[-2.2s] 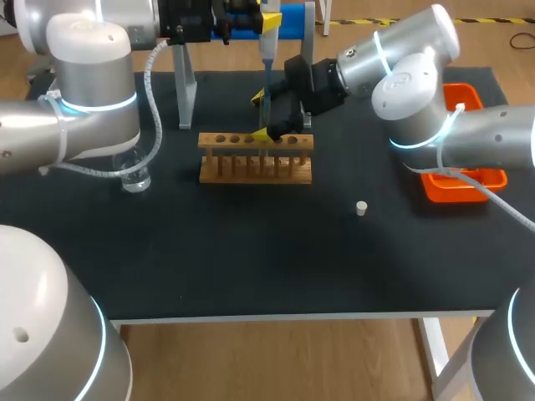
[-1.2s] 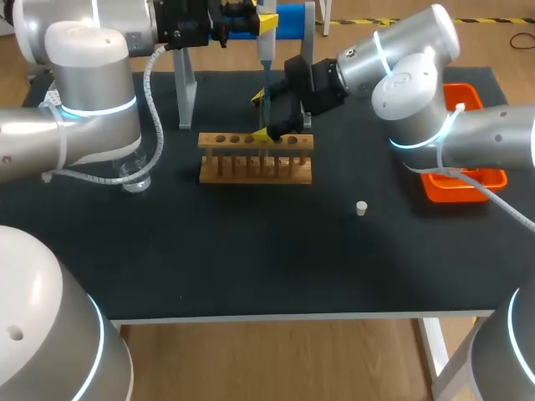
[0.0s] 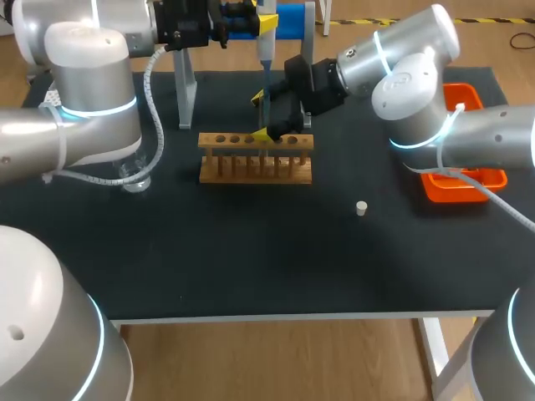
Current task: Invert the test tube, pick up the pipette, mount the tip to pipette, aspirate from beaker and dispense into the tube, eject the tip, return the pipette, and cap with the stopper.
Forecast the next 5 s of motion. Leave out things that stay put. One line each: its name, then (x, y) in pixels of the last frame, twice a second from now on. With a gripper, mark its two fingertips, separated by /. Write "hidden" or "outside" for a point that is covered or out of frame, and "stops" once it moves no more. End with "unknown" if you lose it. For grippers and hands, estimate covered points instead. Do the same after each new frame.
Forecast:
robot's right gripper: (252, 136)/(251, 106) (252, 136)/(251, 106) (252, 136)/(251, 106) (252, 136)/(251, 106) (252, 136)/(251, 106) (256, 134)/(255, 104) (288, 136)/(288, 106) (296, 130)/(297, 100) (308, 97)/(310, 65) (320, 50)/(322, 16) (311, 7)/outside

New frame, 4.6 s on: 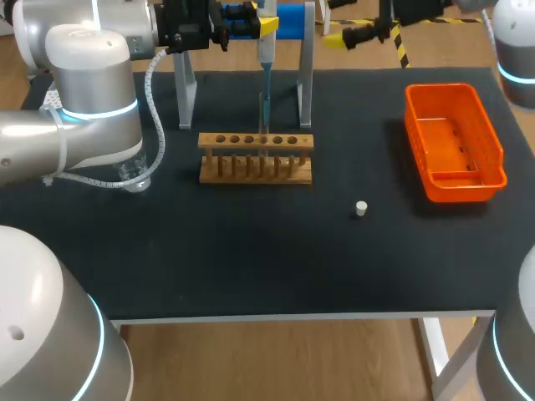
robot's right gripper: (321, 40)/(323, 6) (306, 1)/outside outside outside outside outside outside outside outside outside outside

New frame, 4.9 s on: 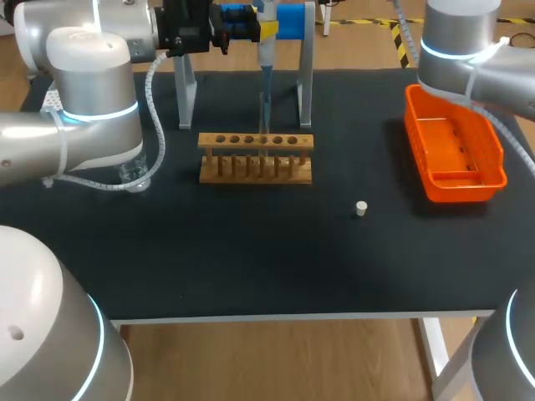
robot's right gripper: outside outside outside (329, 75)/(330, 42) (308, 116)/(307, 85) (280, 126)/(278, 97) (262, 136)/(260, 107) (256, 137)/(256, 109) (249, 140)/(250, 111) stops

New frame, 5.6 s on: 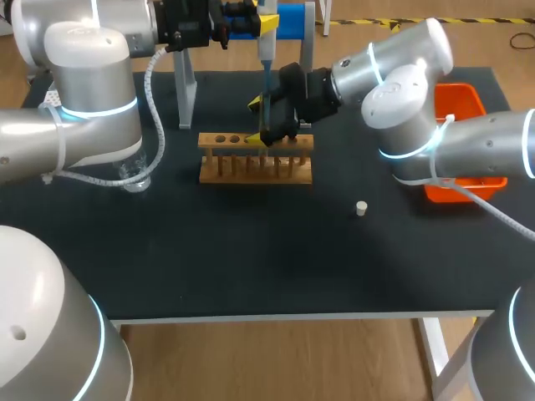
white pipette with blue tip: (267, 38) (267, 35) (268, 33) (268, 30) (269, 26) (269, 20) (270, 11) (256, 5) (231, 21) (214, 70) (227, 101)
robot's left gripper: (275, 9)/(278, 17) (276, 6)/(279, 14) (276, 5)/(280, 12) (277, 1)/(281, 9) outside/(282, 4) outside outside outside outside (219, 45)/(223, 56) (245, 77)/(247, 88)

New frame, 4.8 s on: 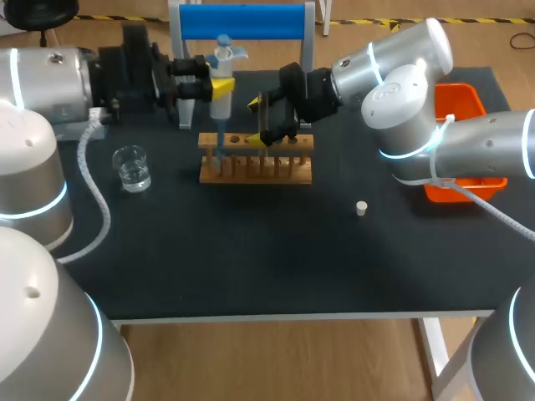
white pipette with blue tip: (221, 100) (236, 103) (252, 106) (262, 108) stops
robot's left gripper: (229, 68)/(233, 79) (266, 79)/(268, 90) (272, 79)/(274, 90) stops
robot's right gripper: (246, 141)/(247, 112) (246, 141)/(247, 112) (246, 141)/(247, 112) (254, 137)/(257, 109) (280, 143)/(281, 113) (300, 139)/(297, 104) (305, 143)/(301, 108) (290, 137)/(288, 101) (278, 133)/(276, 97) (263, 128)/(261, 95) (254, 123)/(252, 94)

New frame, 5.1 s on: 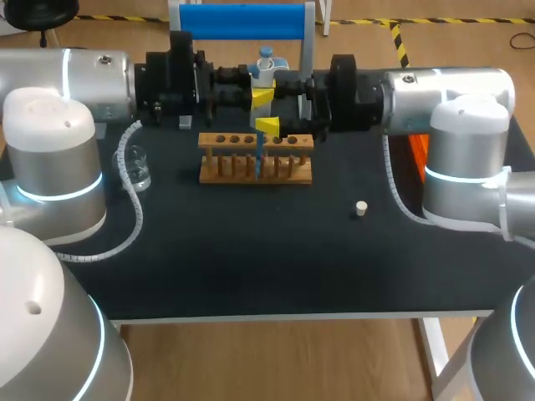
white pipette with blue tip: (262, 108) (262, 108) (262, 108) (262, 108) (270, 108) (295, 105) (333, 100) (349, 99) (351, 99) (388, 86) (435, 69)
robot's left gripper: (272, 79)/(274, 90) (272, 79)/(274, 90) (272, 79)/(274, 90) (272, 79)/(274, 90) (270, 69)/(276, 100) stops
robot's right gripper: (252, 121)/(251, 94) (247, 118)/(246, 95) (245, 115)/(244, 98) (244, 112)/(244, 102) (250, 113)/(249, 103) (277, 110)/(275, 100) (320, 104)/(317, 94) (339, 102)/(336, 93) (339, 102)/(336, 93) (356, 96)/(352, 86) (418, 72)/(414, 63)

